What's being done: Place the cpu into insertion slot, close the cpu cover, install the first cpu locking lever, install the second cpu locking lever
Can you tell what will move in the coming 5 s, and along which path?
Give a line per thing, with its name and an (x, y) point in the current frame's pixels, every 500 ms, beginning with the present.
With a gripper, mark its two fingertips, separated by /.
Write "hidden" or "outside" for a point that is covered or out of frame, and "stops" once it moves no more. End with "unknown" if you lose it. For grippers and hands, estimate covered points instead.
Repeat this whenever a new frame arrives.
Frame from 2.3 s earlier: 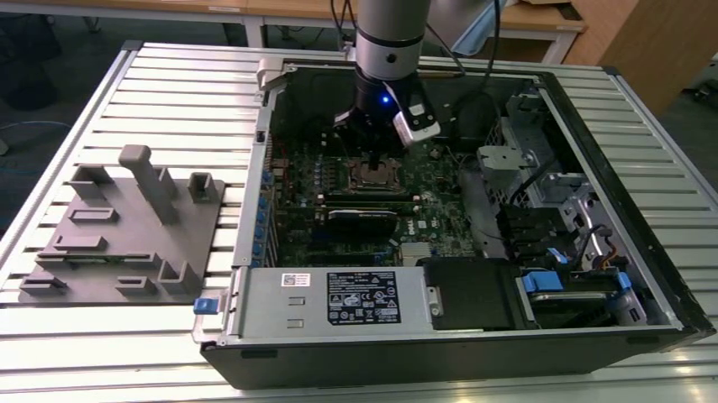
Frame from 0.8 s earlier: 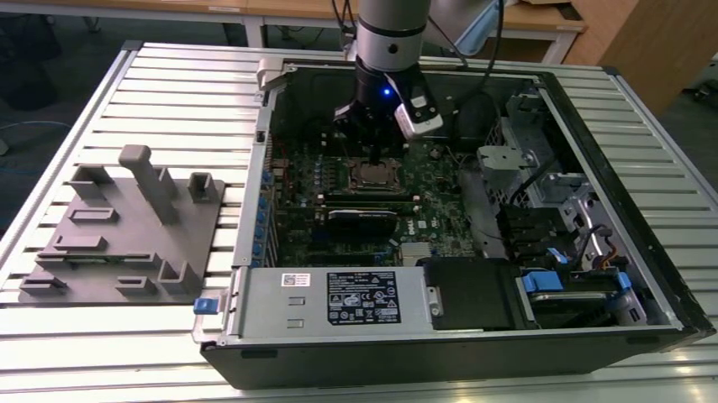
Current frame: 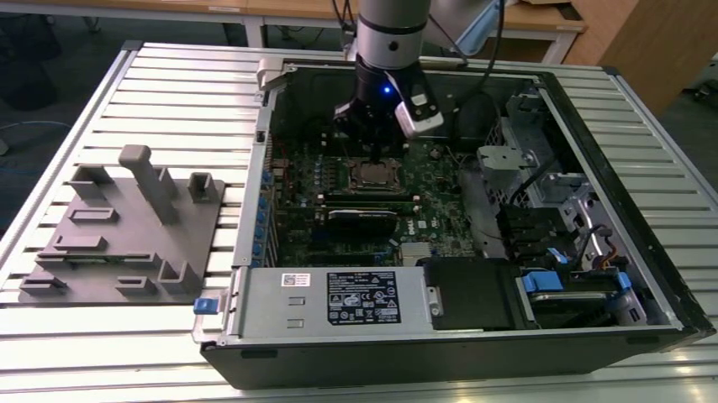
gripper: (375, 165)/(375, 165) (375, 164)/(375, 164) (375, 162)/(375, 162) (375, 162)/(375, 162) (372, 162)/(372, 162) (367, 162)/(367, 162) (364, 162)/(364, 162) (361, 162)/(361, 162) (358, 162)/(358, 162) stops

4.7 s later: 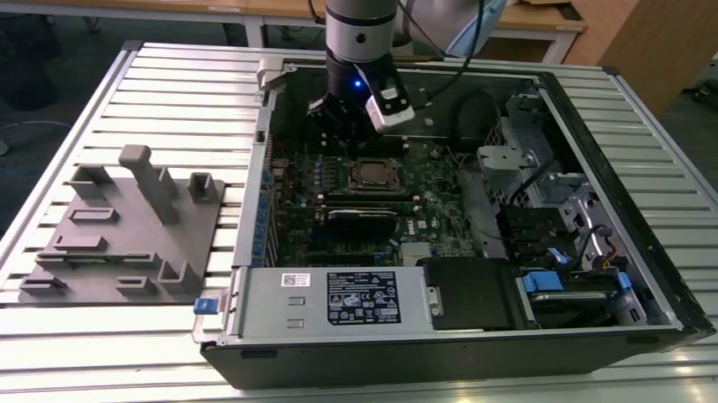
gripper: (354, 162)/(354, 162) (351, 162)/(351, 162) (349, 162)/(349, 162) (347, 162)/(347, 162) (346, 162)/(346, 162) (346, 162)/(346, 162) (346, 161)/(346, 161) (346, 161)/(346, 161) (346, 161)/(346, 161) (341, 162)/(341, 162) (339, 162)/(339, 162)

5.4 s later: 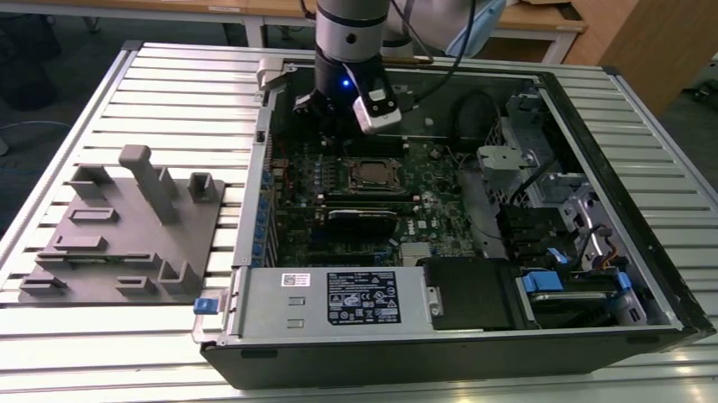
gripper: (339, 159)/(339, 159) (338, 157)/(338, 157) (334, 156)/(334, 156) (333, 150)/(333, 150) (332, 147)/(332, 147) (332, 145)/(332, 145) (331, 144)/(331, 144) (330, 141)/(330, 141) (330, 142)/(330, 142) (334, 142)/(334, 142) (341, 142)/(341, 142)

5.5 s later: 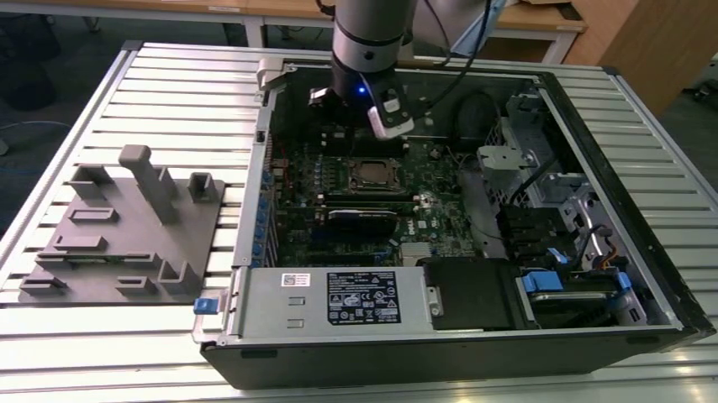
metal cpu locking lever: (353, 141) (360, 145) (366, 148) stops
gripper: (350, 143)/(350, 143) (355, 143)/(355, 143) (356, 143)/(355, 143) (356, 144)/(356, 144) (357, 145)/(356, 145) (357, 145)/(356, 145) (357, 145)/(356, 145) (357, 145)/(357, 145) (357, 145)/(357, 145) (360, 145)/(360, 145) (365, 145)/(365, 145)

